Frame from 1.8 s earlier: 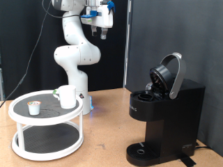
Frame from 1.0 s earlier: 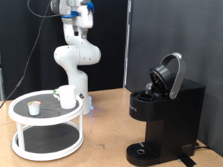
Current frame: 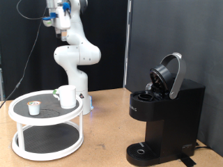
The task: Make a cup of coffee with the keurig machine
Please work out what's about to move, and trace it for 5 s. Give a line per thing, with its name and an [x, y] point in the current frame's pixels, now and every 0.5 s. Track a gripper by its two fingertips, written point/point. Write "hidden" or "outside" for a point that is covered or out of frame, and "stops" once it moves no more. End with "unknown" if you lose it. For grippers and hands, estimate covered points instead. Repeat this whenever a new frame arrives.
gripper: [59, 38]/[63, 41] [45, 40]/[47, 41] [44, 42]/[46, 45] [39, 52]/[41, 55] [36, 64]/[37, 68] [35, 74]/[36, 78] [32, 81]/[33, 86] [32, 89]/[33, 94] [33, 95]/[33, 100] [32, 99]/[33, 105] [32, 103]/[32, 109]

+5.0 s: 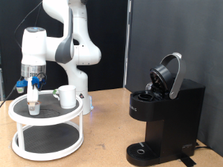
white coffee pod with orange rim: [34, 108] [34, 108] [35, 102] [35, 97] [36, 91] [55, 87] [69, 83] [89, 77] [109, 70] [124, 65] [140, 60]
gripper: [32, 103]/[32, 109] [32, 103]/[32, 109] [34, 103]/[34, 107] [35, 95]/[34, 98] [34, 88]/[34, 91] [54, 85]/[54, 87] [66, 82]/[66, 84] [87, 74]/[88, 75] [102, 71]/[104, 72] [118, 64]/[121, 64] [135, 59]/[141, 59]

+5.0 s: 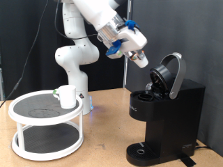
white coffee pod with orange rim: [140, 60] [140, 67] [140, 74] [141, 81] [143, 87] [143, 90] [144, 93] [145, 96] [146, 97] stops
gripper: [135, 59]/[141, 59] [137, 61]/[143, 61] [135, 72]/[141, 73] [136, 82]/[142, 83] [139, 86]/[145, 87] [138, 88]/[144, 90] [139, 92]/[145, 93] [139, 93]/[147, 95] [138, 91]/[149, 95] [133, 85]/[143, 88] [127, 80]/[136, 82]

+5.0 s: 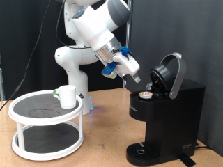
gripper: [127, 80]/[136, 82] [129, 66]/[137, 66] [126, 51]/[134, 48] [128, 47]/[136, 45] [142, 39]/[153, 36] [159, 34]/[172, 31] [158, 34]/[172, 32] [170, 32]/[184, 31] [178, 32]/[192, 31] [183, 38]/[198, 37] [187, 42]/[202, 42]

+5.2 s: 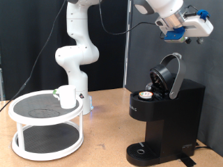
black Keurig lid with silver handle: [168, 76] [168, 76] [168, 76] [166, 76] [163, 76] [160, 78] [157, 82] [155, 85] [154, 88] [153, 91] [153, 91]
gripper: [189, 43]/[200, 43] [192, 47]/[192, 47] [186, 54]/[186, 54] [179, 54]/[179, 54] [173, 53]/[173, 53] [162, 55]/[162, 55] [150, 61]/[150, 61] [140, 70]/[140, 70] [132, 81]/[132, 81] [130, 92]/[130, 92] [129, 93]/[129, 93]

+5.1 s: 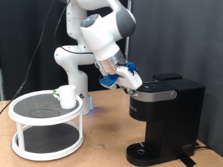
gripper: [129, 93]/[129, 93] [124, 90]/[124, 90] [123, 84]/[123, 84] [119, 84]/[119, 84] [111, 77]/[111, 77] [105, 78]/[105, 78] [91, 72]/[91, 72] [85, 69]/[85, 69] [74, 69]/[74, 69] [60, 68]/[60, 68] [56, 69]/[56, 69]

